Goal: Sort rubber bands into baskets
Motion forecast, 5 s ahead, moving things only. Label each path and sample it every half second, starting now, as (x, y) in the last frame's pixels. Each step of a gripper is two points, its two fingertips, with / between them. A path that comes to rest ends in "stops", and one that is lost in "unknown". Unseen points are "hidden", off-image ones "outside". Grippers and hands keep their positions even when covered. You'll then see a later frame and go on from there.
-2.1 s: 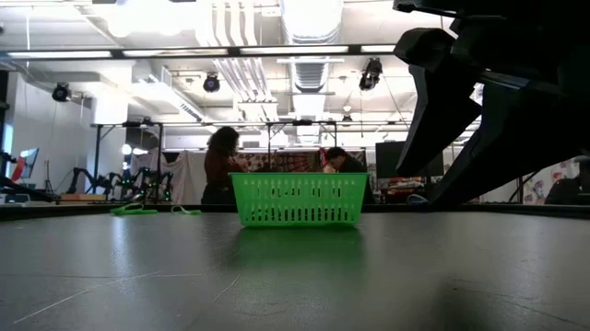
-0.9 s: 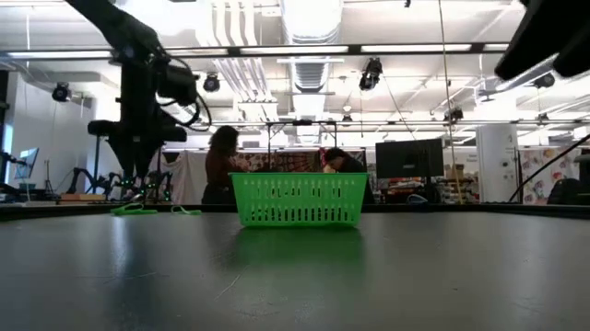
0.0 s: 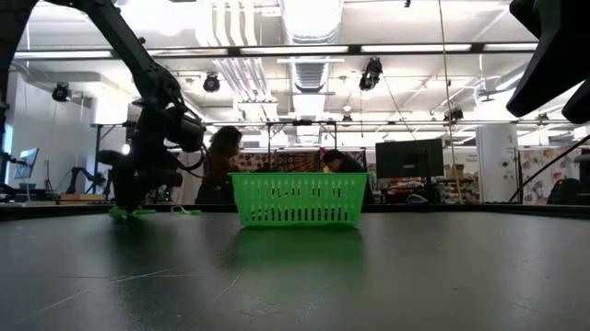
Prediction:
left gripper: (121, 211)/(132, 213) (124, 211)/(136, 213) (124, 209)/(130, 211) (119, 206)/(124, 208) (107, 207)/(116, 211) (105, 209)/(111, 213) (103, 205)/(107, 206) (90, 164)/(96, 164) outside outside outside
right gripper: (510, 114)/(567, 121) (510, 114)/(567, 121) (510, 114)/(566, 121) (509, 113)/(564, 121) (509, 115)/(565, 124) (510, 118)/(565, 128) (510, 120)/(565, 129) (509, 120)/(565, 129) (482, 111)/(525, 125) (457, 115)/(489, 129) (452, 117)/(481, 130)

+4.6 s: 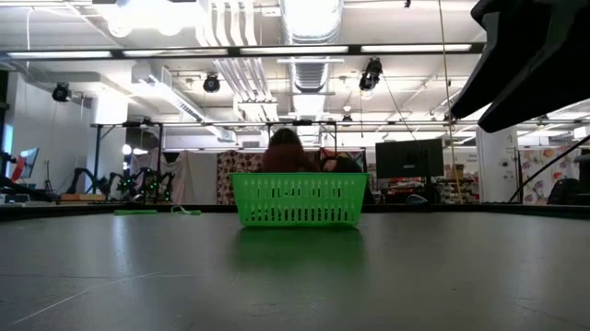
left gripper: outside outside outside outside (127, 156)/(136, 157) (146, 181)/(163, 184) (158, 196)/(176, 197) (171, 211)/(190, 211) (177, 211)/(183, 211) (184, 209)/(189, 209) (184, 208)/(189, 208)
right gripper: (453, 117)/(482, 130) (452, 117)/(481, 130) (454, 103)/(484, 112) (459, 81)/(491, 84) (473, 67)/(511, 65) (495, 73)/(544, 70) (510, 91)/(564, 89) (525, 109)/(584, 108) stops

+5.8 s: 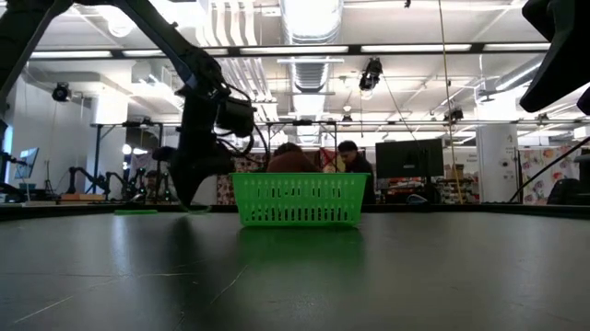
left gripper: (184, 207)/(188, 207) outside outside outside outside outside outside (114, 120)/(127, 126) (114, 155)/(129, 159) (113, 199)/(131, 201) (119, 204)/(132, 205)
right gripper: (523, 109)/(581, 111) (507, 106)/(557, 110) (492, 103)/(533, 110) (478, 104)/(513, 112) (465, 107)/(496, 118) (460, 109)/(490, 120) (460, 109)/(491, 120) (460, 109)/(491, 120) (460, 109)/(490, 117) (461, 110)/(489, 114) (465, 118)/(494, 125)

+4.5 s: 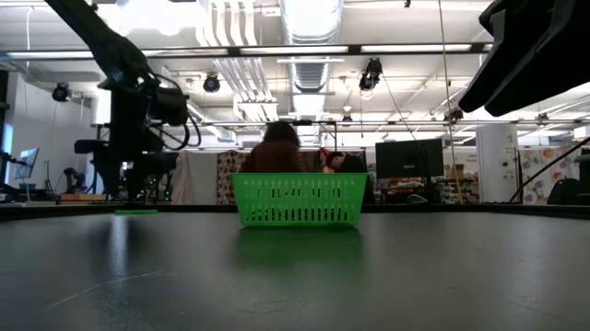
green rubber band: (136, 212) (136, 211) (136, 210) (136, 210) (136, 211) (136, 212) (138, 211) (131, 211) (122, 165) hidden hidden
left gripper: (113, 199)/(131, 201) (119, 204)/(132, 205) (124, 208)/(133, 209) (128, 212)/(135, 212) (128, 210)/(140, 213) (128, 209)/(146, 213) (139, 214)/(144, 214) (129, 211)/(134, 211) (118, 160)/(124, 160) outside outside
right gripper: (461, 110)/(489, 114) (465, 118)/(494, 125) (469, 126)/(499, 135) (472, 132)/(503, 143) (471, 132)/(502, 143) (471, 131)/(501, 143) (471, 131)/(501, 143) (471, 131)/(501, 143) (471, 131)/(501, 143) (452, 118)/(481, 127) (432, 105)/(460, 111)

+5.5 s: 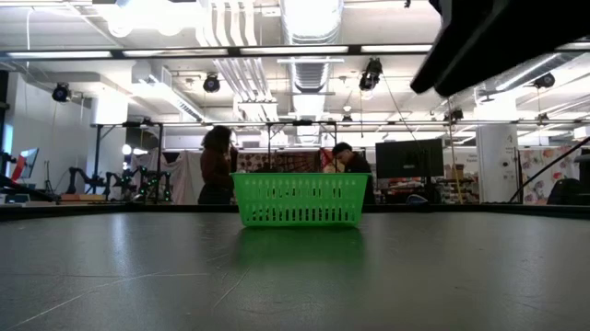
left gripper: outside outside outside outside outside (170, 150)/(175, 147) (183, 121)/(188, 117) (174, 74)/(175, 68) (154, 55)/(153, 47) (144, 57)/(142, 48) (142, 68)/(141, 61)
right gripper: (413, 91)/(439, 95) (408, 67)/(436, 65) (403, 43)/(434, 35) (416, 37)/(448, 32) (420, 48)/(448, 51) (366, 89)/(381, 94) (373, 68)/(377, 76) (440, 36)/(434, 51) (468, 45)/(462, 56) (470, 61)/(470, 65) (467, 64)/(468, 69)

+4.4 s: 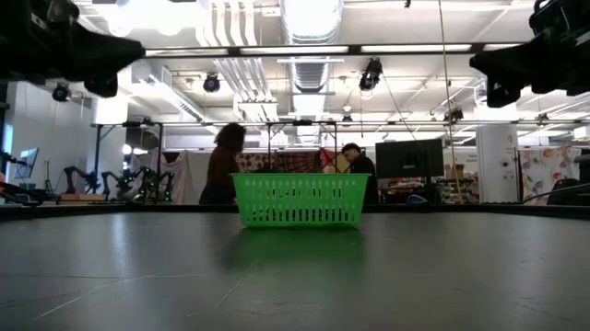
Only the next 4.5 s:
left gripper: (144, 54)/(142, 45) (143, 66)/(142, 58) (141, 78)/(141, 71) (147, 100)/(147, 94) (148, 108)/(148, 103) stops

